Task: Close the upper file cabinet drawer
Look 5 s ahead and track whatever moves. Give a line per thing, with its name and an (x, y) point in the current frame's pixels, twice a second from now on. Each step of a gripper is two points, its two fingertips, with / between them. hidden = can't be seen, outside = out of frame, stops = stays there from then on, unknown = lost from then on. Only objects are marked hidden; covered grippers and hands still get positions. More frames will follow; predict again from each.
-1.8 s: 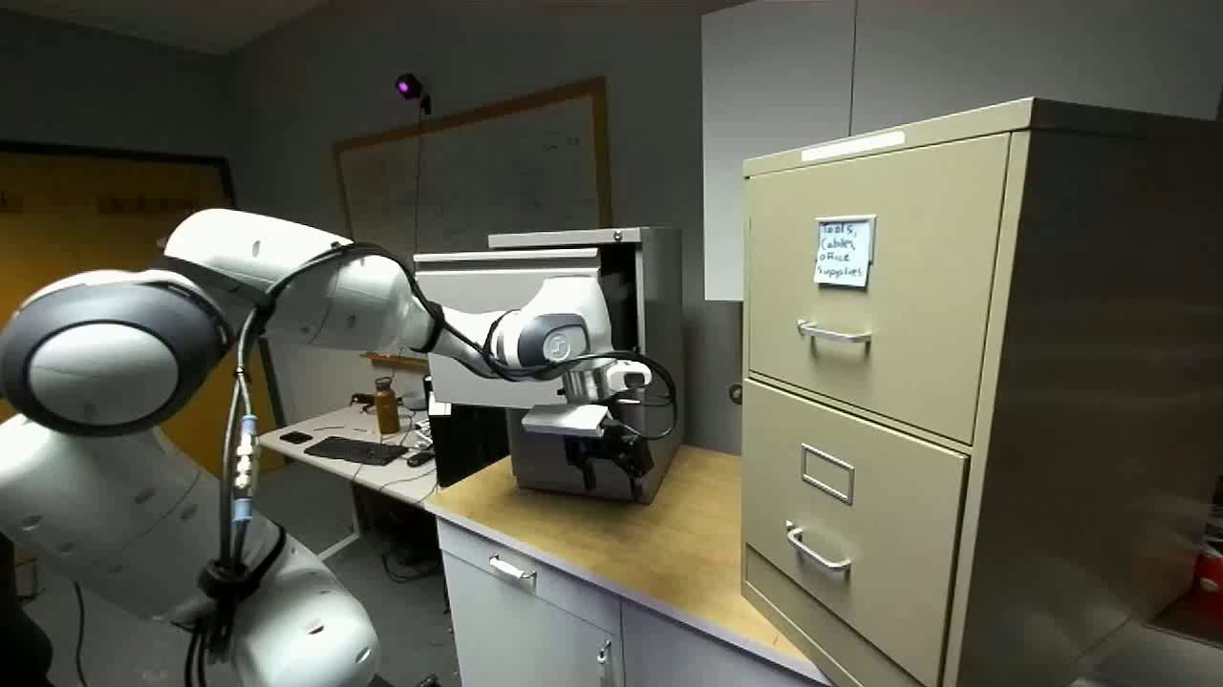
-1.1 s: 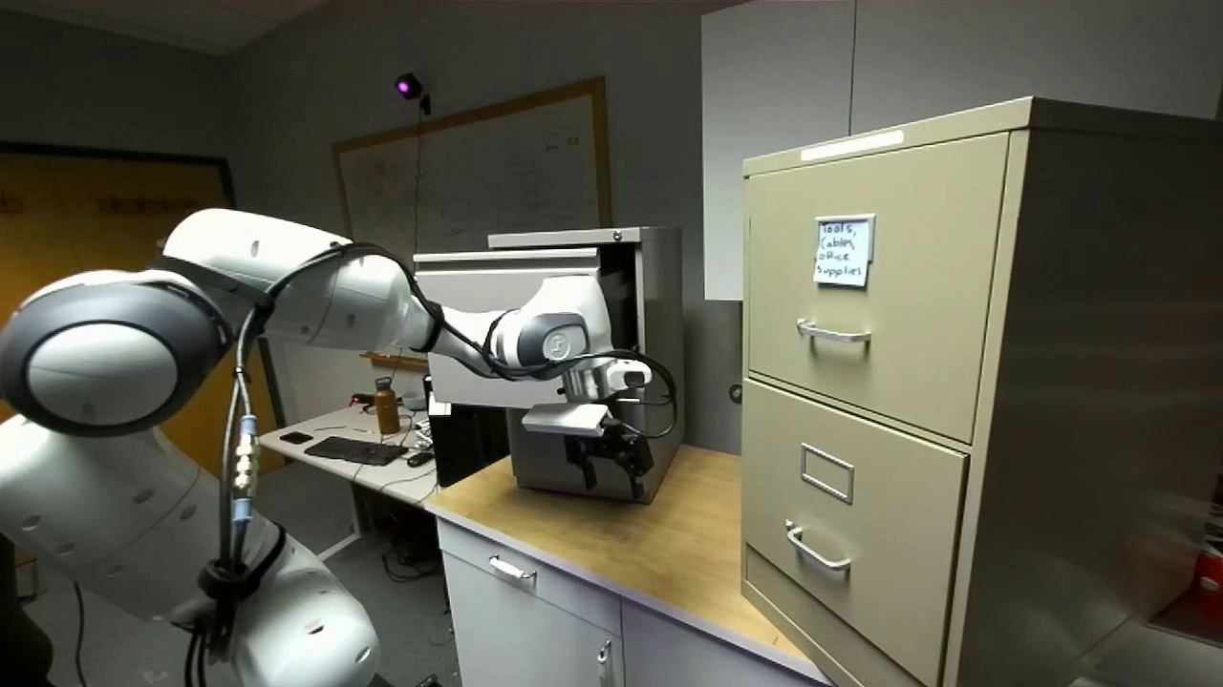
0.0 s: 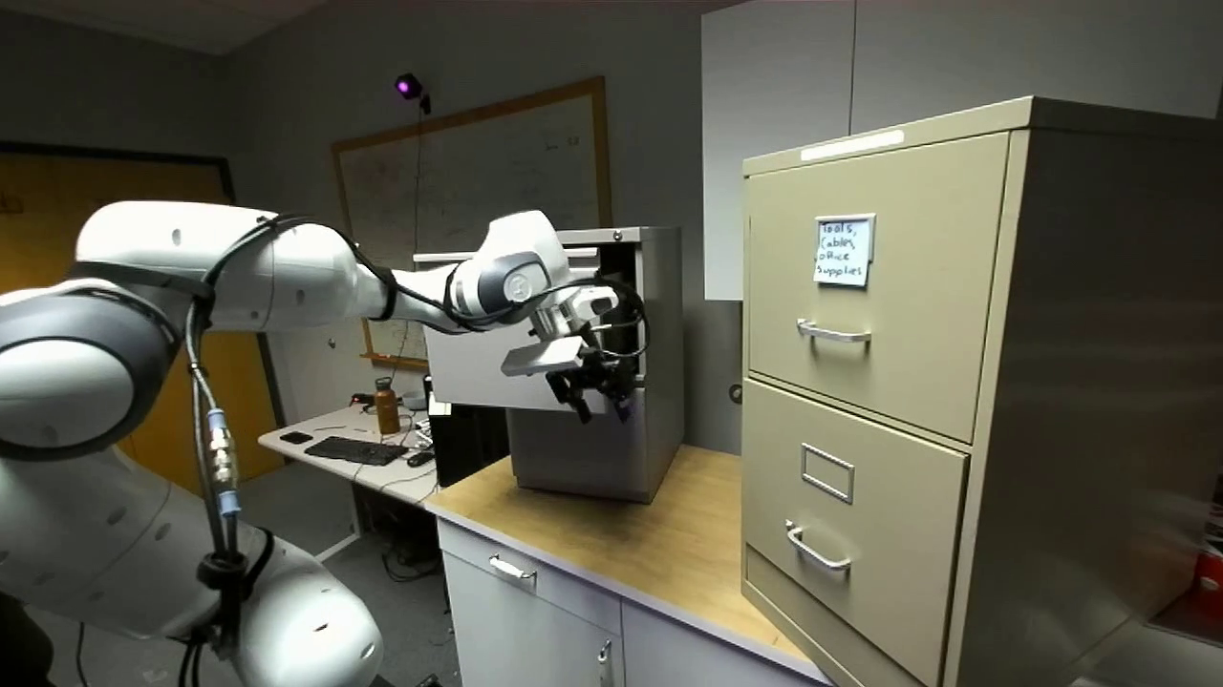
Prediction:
grey file cabinet drawer: (520, 332) (520, 332) (520, 332) (526, 329) (534, 326) (551, 320) (564, 314) stops
gripper: (627, 417)/(590, 419) (599, 360)/(587, 363) (576, 334)/(575, 334) (567, 326)/(567, 326) (576, 319)/(575, 319) (573, 306)/(573, 306) stops

